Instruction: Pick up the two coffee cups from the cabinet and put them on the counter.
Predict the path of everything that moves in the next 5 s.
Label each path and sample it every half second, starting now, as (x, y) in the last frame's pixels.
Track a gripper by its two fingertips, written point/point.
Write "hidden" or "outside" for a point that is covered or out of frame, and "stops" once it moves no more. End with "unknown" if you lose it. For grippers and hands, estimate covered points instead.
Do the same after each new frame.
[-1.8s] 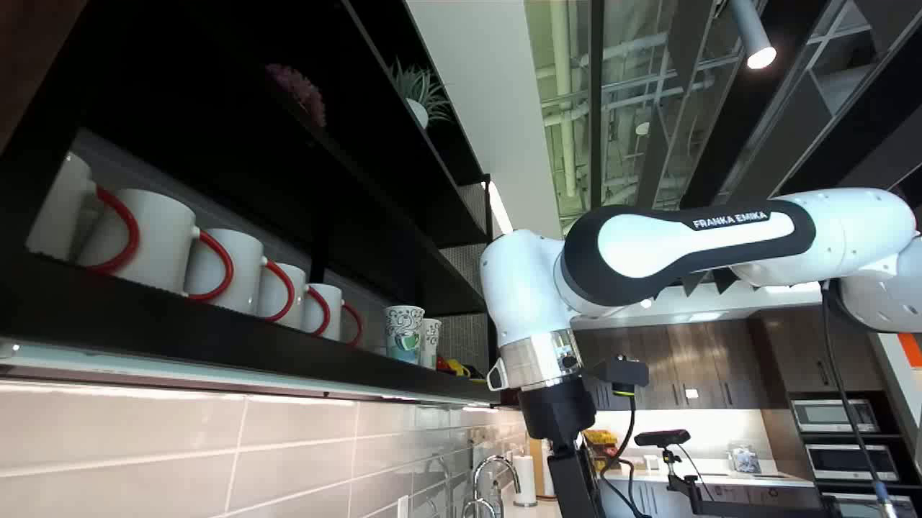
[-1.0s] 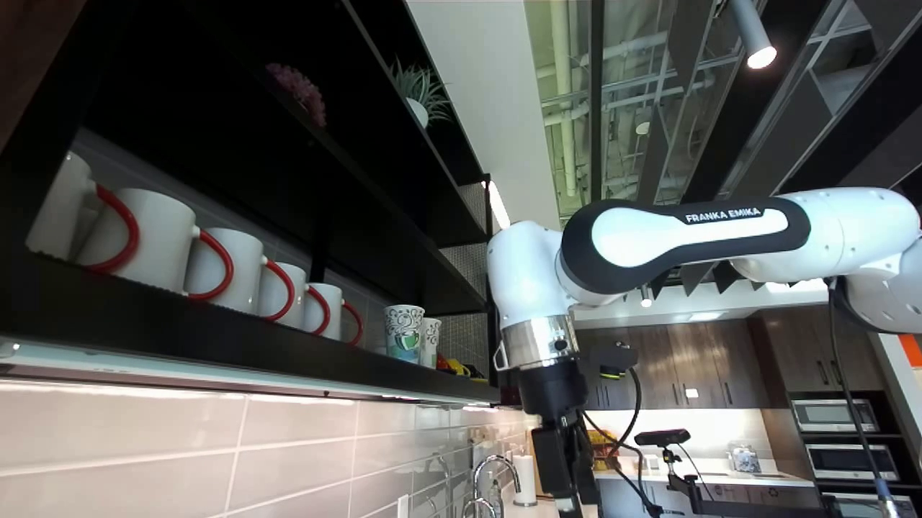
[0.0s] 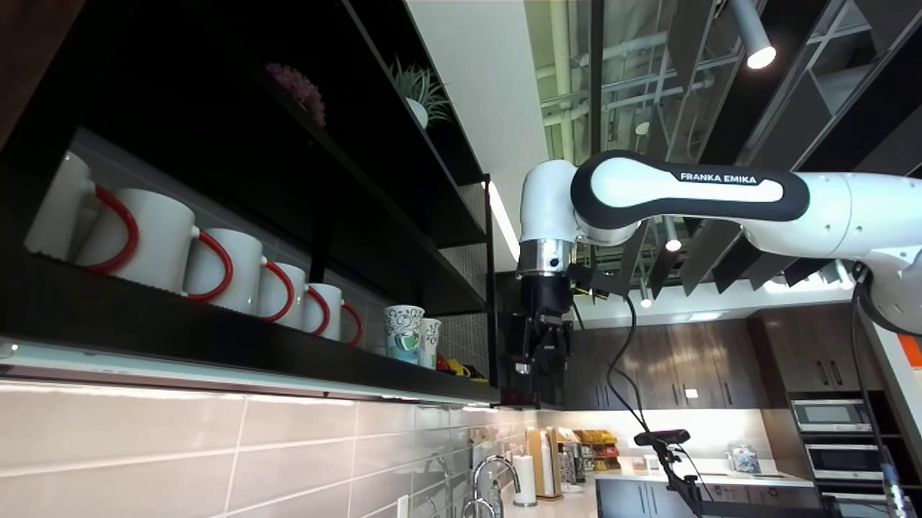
gripper: (556, 386)/(526, 391) (556, 386)/(526, 391) (543, 358)/(513, 363) (514, 318)/(491, 318) (494, 305)/(478, 302) (490, 304)/(474, 301) (492, 302)/(476, 298) (478, 297)/(465, 289) (458, 298)/(448, 289) (451, 306)/(440, 300) (439, 307)/(428, 301)

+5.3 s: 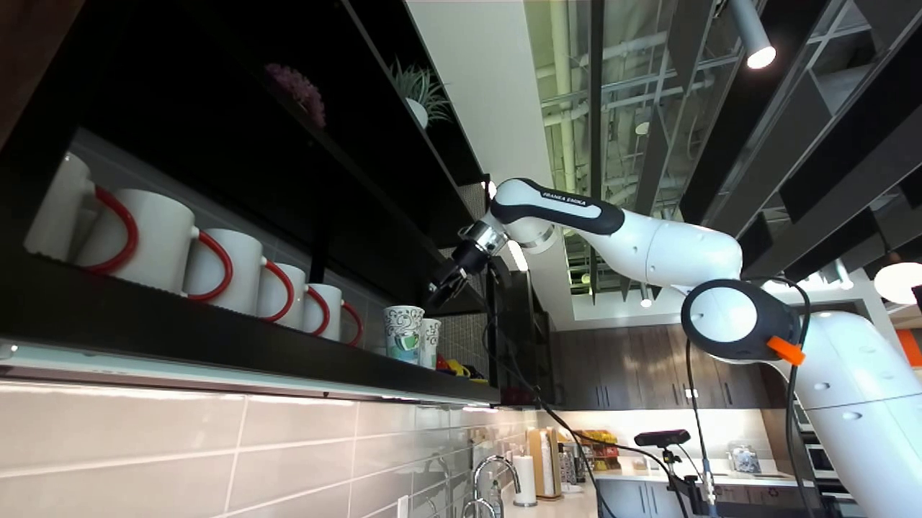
patterned paper coffee cup: (403, 335) (403, 335) (403, 335) (404, 335) (407, 336) (411, 336) (420, 328) (433, 314) (445, 301) (451, 328) (457, 355)
patterned paper coffee cup: (425, 344) (425, 344) (425, 344) (425, 344) (425, 343) (425, 341) (433, 334) (444, 323) (455, 312) (461, 337) (467, 360)
gripper: (436, 308)/(425, 301) (432, 314)/(421, 308) (429, 319)/(418, 313) (428, 324)/(415, 318) (424, 331)/(414, 327) (419, 332)/(416, 331) (419, 325)/(418, 324) (425, 316)/(425, 315) (448, 295)/(447, 294) (462, 317)/(461, 316) (460, 348)/(459, 348)

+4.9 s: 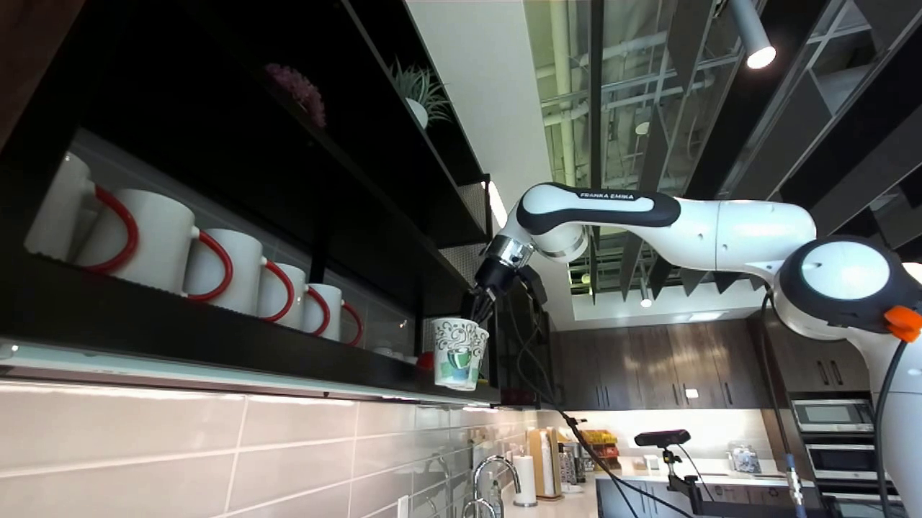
patterned paper coffee cup: (455, 353) (460, 361) (461, 391) (471, 456) (473, 517) hidden hidden hidden hidden hidden hidden
patterned paper coffee cup: (465, 358) (471, 367) (474, 395) (484, 453) (488, 517) hidden hidden hidden hidden hidden hidden
gripper: (459, 342)/(458, 341) (464, 348)/(463, 348) (466, 378)/(465, 377) (476, 439)/(475, 438) (480, 512)/(479, 513) outside outside outside outside outside outside

